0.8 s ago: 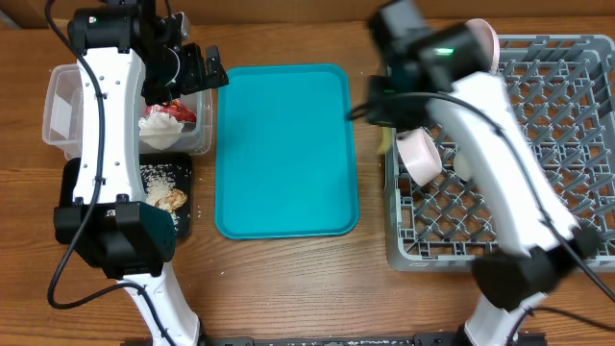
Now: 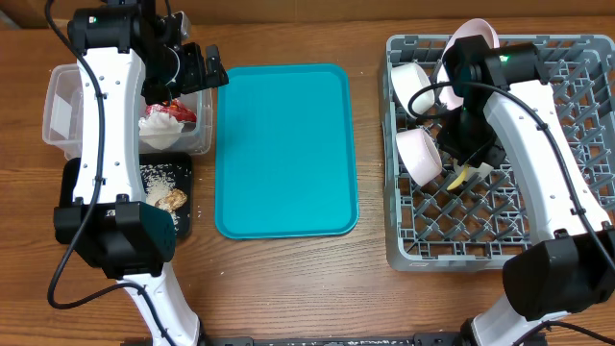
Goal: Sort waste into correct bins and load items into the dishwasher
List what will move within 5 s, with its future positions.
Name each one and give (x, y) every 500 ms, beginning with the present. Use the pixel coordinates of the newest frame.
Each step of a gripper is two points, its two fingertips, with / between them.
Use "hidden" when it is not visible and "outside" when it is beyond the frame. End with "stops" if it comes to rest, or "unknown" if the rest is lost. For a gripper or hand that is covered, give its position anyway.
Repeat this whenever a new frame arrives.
yellow plastic utensil: (464, 169) (451, 185) (441, 198) stops
robot's left gripper: (182, 94)/(226, 80) (182, 94)/(226, 80) (182, 94)/(226, 80) (182, 94)/(226, 80) (182, 94)/(226, 80) (183, 94)/(228, 80) (183, 94)/(228, 80) (183, 94)/(228, 80) (185, 92)/(231, 79) (164, 84)/(222, 84) (177, 157)/(230, 162)
robot's right gripper: (471, 164)/(473, 165) (465, 167)/(481, 174) (439, 141)/(496, 159) (510, 196)/(580, 203) (520, 129)/(584, 144) (466, 175)/(514, 180) (451, 191)/(496, 195) stops

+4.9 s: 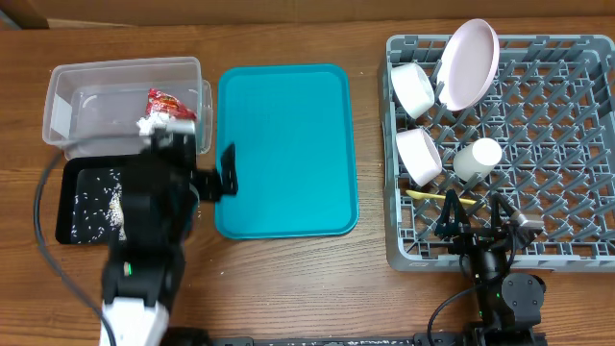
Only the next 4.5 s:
robot's left gripper: (177, 144)/(231, 148) (174, 191)/(226, 194) (175, 197)/(227, 200) (177, 201)/(228, 205) stops

